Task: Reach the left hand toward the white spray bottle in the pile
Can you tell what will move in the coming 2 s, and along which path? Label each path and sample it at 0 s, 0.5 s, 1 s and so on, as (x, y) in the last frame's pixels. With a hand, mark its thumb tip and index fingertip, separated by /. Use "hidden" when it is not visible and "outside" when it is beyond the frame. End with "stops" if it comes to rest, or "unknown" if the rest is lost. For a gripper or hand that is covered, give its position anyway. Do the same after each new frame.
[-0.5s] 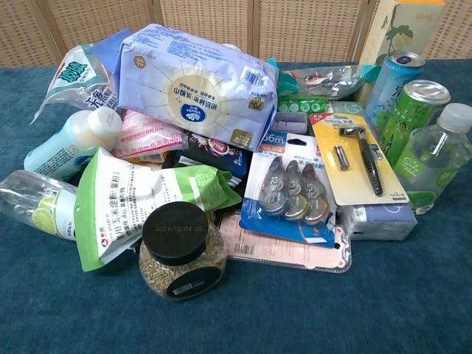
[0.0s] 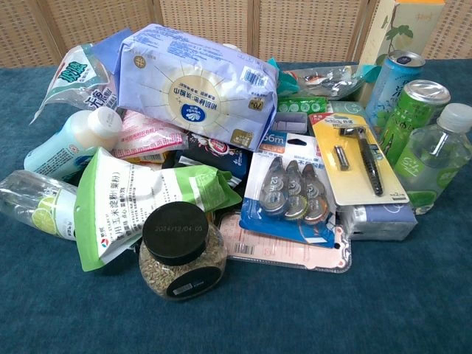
pale blue bottle with white cap: (72, 145) (72, 145) (72, 145) (74, 149) (54, 120)
white and teal plastic bag: (80, 87) (80, 87) (86, 88) (97, 88) (70, 80)
left five-fingered robot hand: outside outside (32, 167)/(57, 105) (77, 174)/(94, 115) (62, 139)/(59, 92)

